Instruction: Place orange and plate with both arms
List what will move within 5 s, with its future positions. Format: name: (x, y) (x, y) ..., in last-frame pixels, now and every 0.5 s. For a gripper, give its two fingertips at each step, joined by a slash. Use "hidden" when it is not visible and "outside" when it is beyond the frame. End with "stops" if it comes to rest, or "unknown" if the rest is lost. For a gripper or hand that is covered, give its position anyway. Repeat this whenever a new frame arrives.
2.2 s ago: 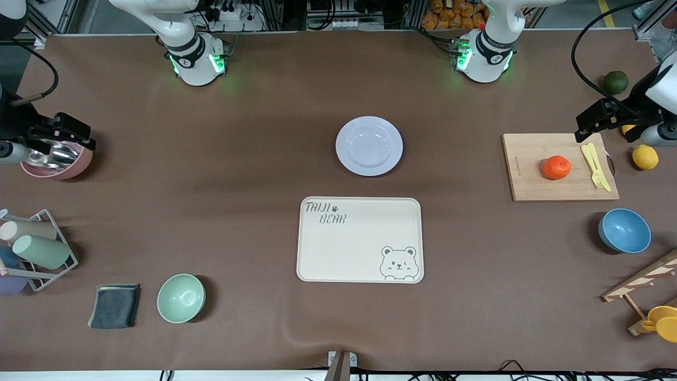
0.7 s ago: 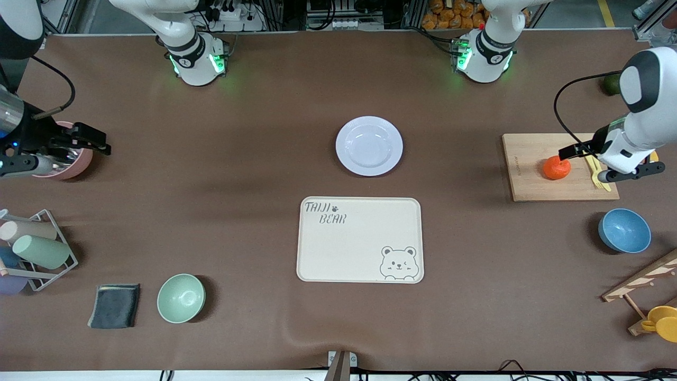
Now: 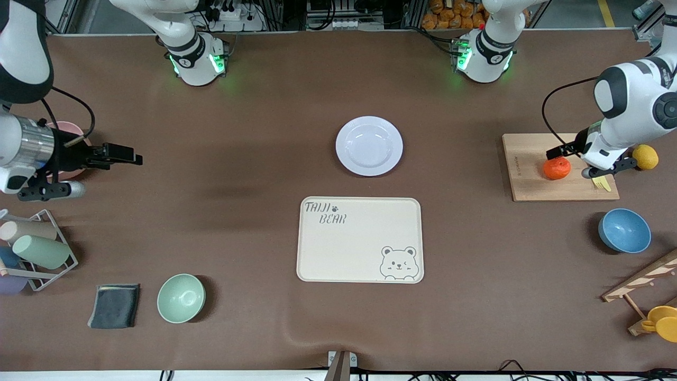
orange: (556, 167) (556, 167) (556, 167) (546, 171) (522, 180) (465, 168) hidden hidden hidden hidden hidden
robot's left gripper: (550, 158)/(577, 150) (548, 164)/(574, 158) (546, 168)/(570, 162) (551, 173)/(571, 169) (525, 181)/(548, 178) (453, 165)/(477, 164) (398, 138)/(421, 135) (364, 125)/(384, 121) (362, 143)/(381, 139) (354, 141)/(373, 137) (356, 152)/(382, 145)
robot's right gripper: (111, 165)/(141, 161) (144, 170)/(170, 167) (179, 174)/(199, 172) (203, 173)/(219, 174) (222, 173)/(237, 175) (233, 173)/(246, 175) (261, 170)/(272, 169) (290, 161)/(303, 159) (295, 162)/(306, 158) (304, 158)/(317, 154) (307, 158)/(319, 154)

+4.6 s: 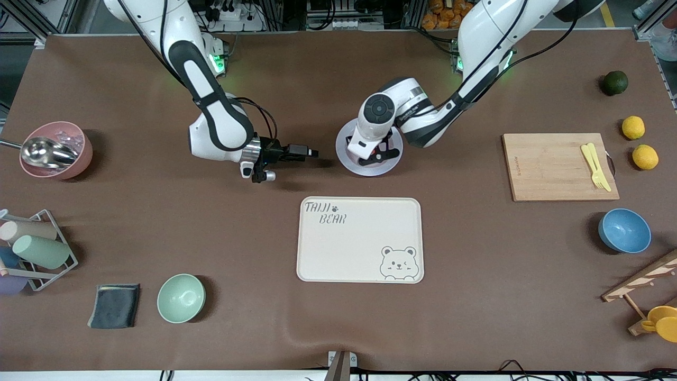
orange: hidden hidden (368, 146) (368, 146) (368, 146) (369, 146) (372, 148) (378, 151) (383, 162) (382, 191) (375, 220)
white round plate: (369, 146) (369, 146) (369, 146) (369, 146) (369, 146) (370, 145) (373, 146) (379, 147) (384, 157) (383, 185) (376, 212)
robot's left gripper: (356, 145)/(376, 139) (356, 154)/(382, 147) (389, 171)/(418, 160) (459, 195)/(491, 178) (498, 191)/(533, 173) (537, 175)/(577, 163) (581, 153)/(624, 147) (587, 144)/(631, 139) (578, 142)/(622, 139) (576, 143)/(620, 139) (571, 147)/(614, 144)
robot's right gripper: (305, 158)/(318, 154) (310, 157)/(322, 154) (322, 152)/(333, 148) (332, 148)/(341, 143) (337, 146)/(345, 142) (341, 143)/(348, 140) (345, 141)/(347, 140) (353, 141)/(353, 141) (355, 146)/(355, 146) (355, 175)/(356, 175) (343, 209)/(343, 209)

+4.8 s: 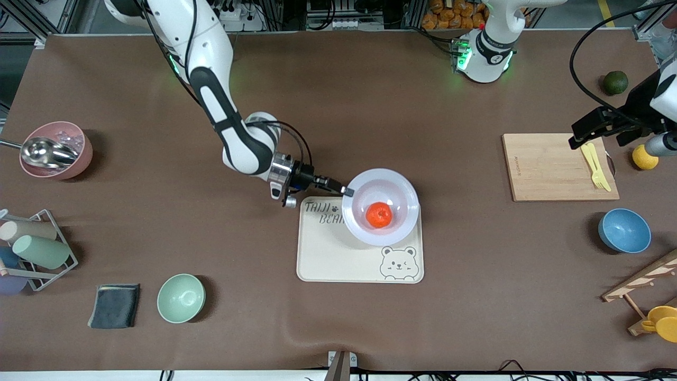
orange: (379, 215) (369, 227) (360, 238) stops
white round plate: (381, 206) (371, 218) (360, 230) stops
robot's left gripper: (573, 145)/(617, 142) (570, 149)/(614, 145) (569, 149)/(612, 146) (569, 149)/(613, 146) (570, 149)/(613, 145) (568, 148)/(612, 145) (568, 148)/(612, 145) (567, 147)/(612, 144) (571, 144)/(616, 141) (584, 135)/(629, 131) (586, 128)/(632, 124)
robot's right gripper: (353, 193)/(353, 193) (337, 214)/(338, 214) (334, 216)/(336, 216) (329, 217)/(334, 218) (320, 218)/(328, 221) (302, 215)/(313, 220) (235, 221)/(251, 229) (193, 219)/(212, 224) (150, 212)/(175, 212) (101, 189)/(135, 186) (86, 172)/(122, 169)

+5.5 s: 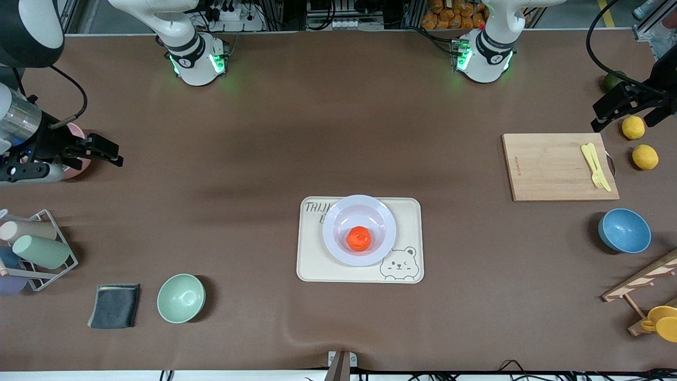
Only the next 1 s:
robot's left gripper: (596, 128)/(645, 123) (602, 120)/(651, 116) (608, 117)/(656, 113)
robot's right gripper: (83, 166)/(120, 163) (74, 168)/(114, 164) (69, 168)/(110, 165)

